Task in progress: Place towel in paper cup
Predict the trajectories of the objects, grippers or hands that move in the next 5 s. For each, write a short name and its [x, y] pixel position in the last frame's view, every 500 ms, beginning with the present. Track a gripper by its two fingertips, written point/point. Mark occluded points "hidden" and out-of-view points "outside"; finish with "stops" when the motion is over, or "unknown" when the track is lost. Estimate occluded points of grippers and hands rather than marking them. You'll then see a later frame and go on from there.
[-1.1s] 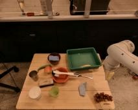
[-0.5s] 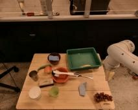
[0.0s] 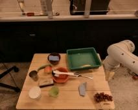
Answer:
robot's right gripper: [106, 80]/[102, 65] [106, 80]/[102, 65] [106, 81]/[102, 65] [106, 84]/[103, 68] [105, 87]/[102, 71] [104, 89]/[101, 73] [102, 91]/[99, 74] [99, 93]/[97, 77] [98, 95]/[95, 79] [95, 98]/[93, 81] [93, 99]/[91, 83]

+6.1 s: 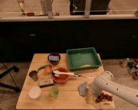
small gray towel: [83, 89] [83, 89] [83, 89] [83, 89] [83, 89] [82, 90] [82, 91] [79, 91] [76, 91] [73, 91] [70, 91]
robot's right gripper: [89, 102]/[87, 86] [89, 102]/[86, 86] [87, 101]/[82, 85] [85, 99]/[79, 84] [85, 98]/[77, 83] [85, 97]/[77, 83] [83, 93]/[79, 87] [82, 90]/[81, 89] [82, 91]/[82, 90] [81, 89]/[80, 88] [78, 89]/[77, 88]

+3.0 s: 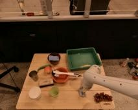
small gray towel: [82, 91] [79, 91] [76, 91] [73, 91] [70, 91] [67, 91] [64, 92] [61, 92] [58, 92] [55, 92] [51, 92]
robot's right gripper: [83, 93]/[79, 87] [82, 90]/[81, 89] [82, 91]/[82, 90] [81, 89]/[80, 88] [78, 89]/[77, 88] [74, 89]/[73, 88] [69, 90]/[68, 89] [64, 90]/[63, 89] [60, 90]/[59, 89] [55, 90]/[55, 89] [51, 90]/[50, 89]

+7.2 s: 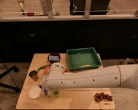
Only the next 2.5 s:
small gray towel: [45, 90] [40, 89] [36, 89] [35, 90] [34, 91] [34, 92]
robot's right gripper: [45, 88]/[44, 87] [40, 87]/[39, 87] [36, 87]/[35, 86] [33, 87]/[32, 87] [32, 89]/[31, 88] [32, 91]/[31, 90]

